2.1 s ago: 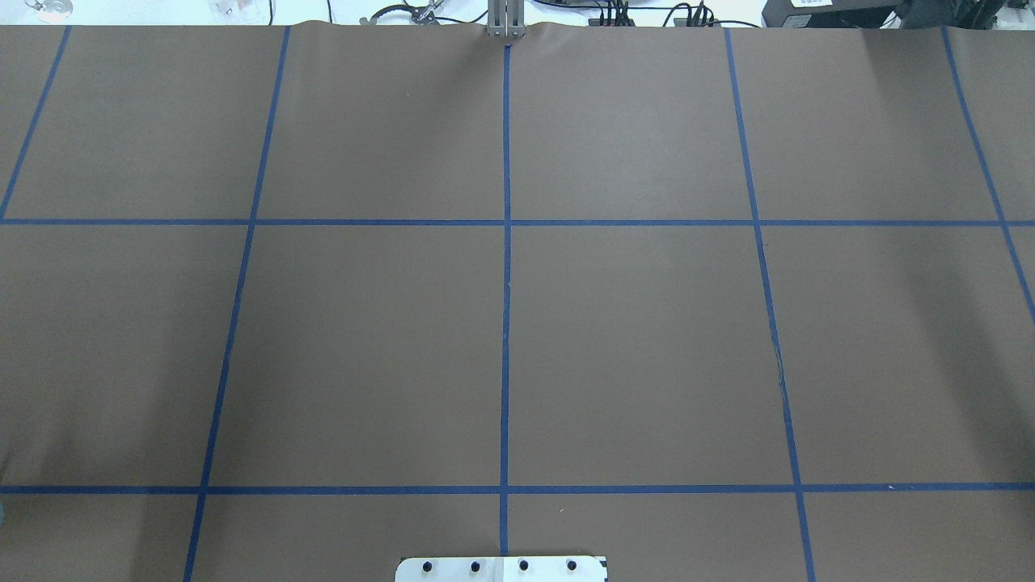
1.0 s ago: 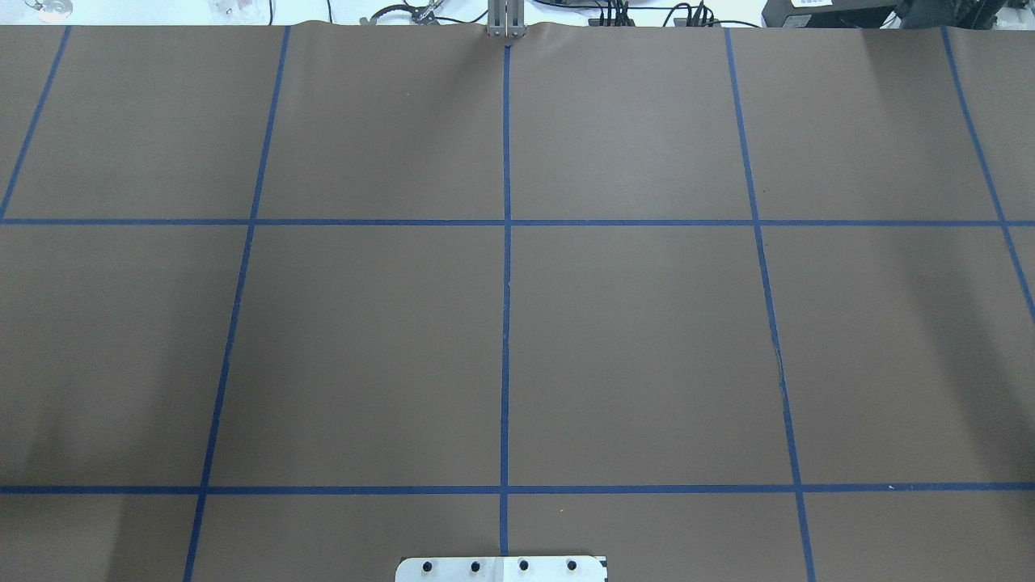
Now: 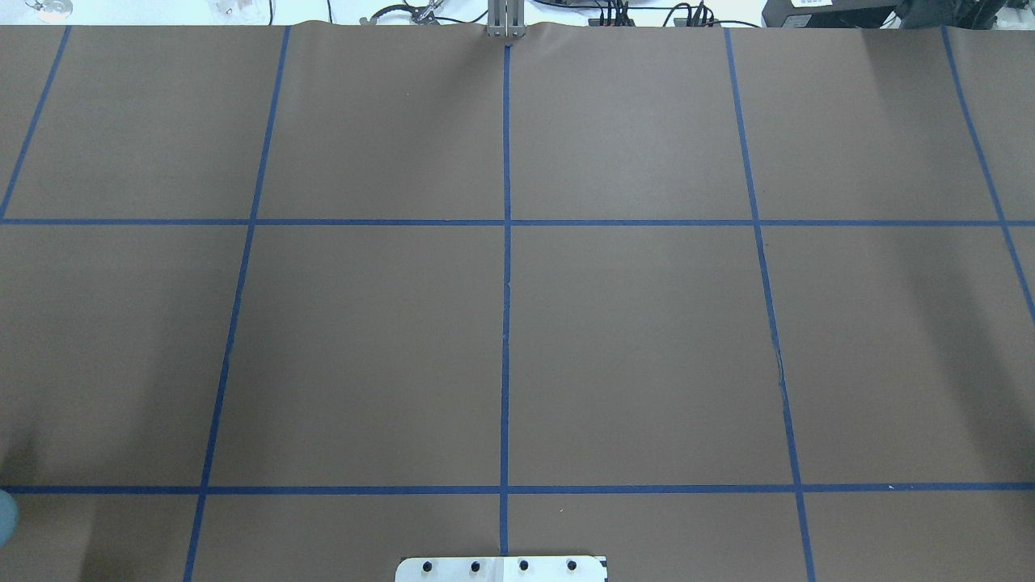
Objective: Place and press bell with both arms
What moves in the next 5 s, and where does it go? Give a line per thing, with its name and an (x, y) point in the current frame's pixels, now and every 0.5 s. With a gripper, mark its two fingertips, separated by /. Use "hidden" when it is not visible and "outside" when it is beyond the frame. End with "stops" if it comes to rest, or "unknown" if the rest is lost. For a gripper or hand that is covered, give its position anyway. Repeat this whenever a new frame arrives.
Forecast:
light blue desk bell: hidden hidden hidden hidden hidden hidden hidden hidden (179, 154) (252, 167) (354, 186)
robot's left gripper: outside outside outside outside outside outside outside outside (90, 156)/(138, 141) (279, 162)/(323, 157) (381, 164)/(421, 165)

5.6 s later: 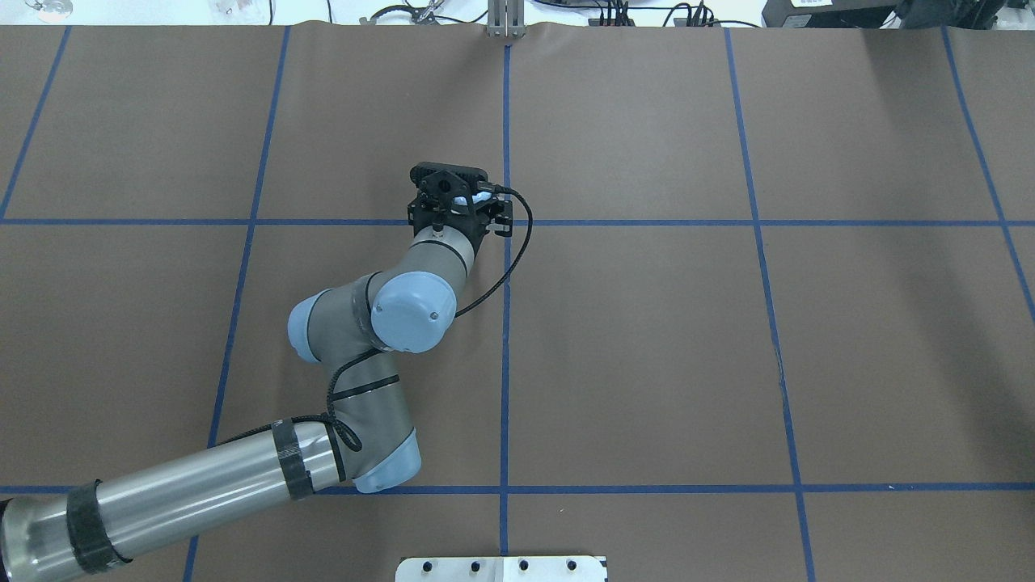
light blue desk bell: (471, 207) (500, 227) (505, 234) (505, 234) (505, 234) hidden (505, 234) stops
robot's left gripper: (456, 187)/(494, 192) (488, 206)/(526, 212) (493, 208)/(530, 214) (491, 210)/(529, 216) (489, 206)/(544, 216) (474, 144)/(532, 158) (353, 118)/(408, 136) (186, 133)/(242, 159) (86, 148)/(143, 176) (61, 163)/(119, 191) (60, 165)/(119, 193)
robot's right gripper: outside outside outside outside outside outside (909, 131)/(976, 128) (715, 144)/(779, 148) (596, 163)/(608, 165) (524, 184)/(524, 184) (503, 200)/(503, 200)

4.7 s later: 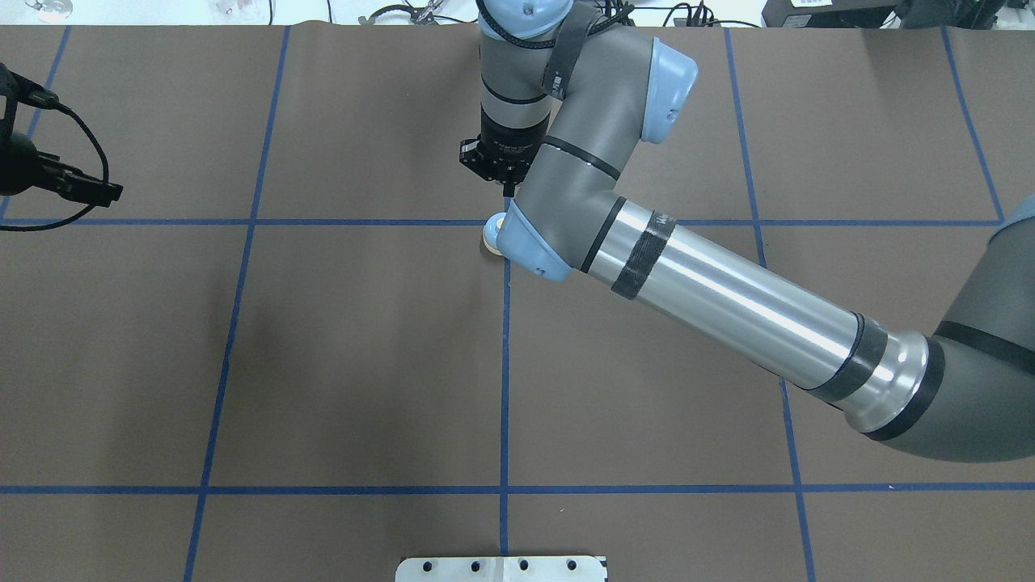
robot's left gripper: (60, 164)/(118, 192) (61, 166)/(119, 194) (61, 166)/(119, 194) (60, 166)/(119, 194) (60, 166)/(118, 194) (60, 166)/(118, 194) (57, 168)/(115, 195) outside/(39, 213) outside outside outside
robot's right gripper: (510, 193)/(510, 193) (499, 204)/(499, 204) (502, 215)/(502, 215) (505, 224)/(505, 224) (504, 228)/(504, 228) (500, 221)/(500, 221) (506, 178)/(526, 179) (645, 158)/(714, 151) (874, 169)/(942, 153) (1032, 218)/outside outside

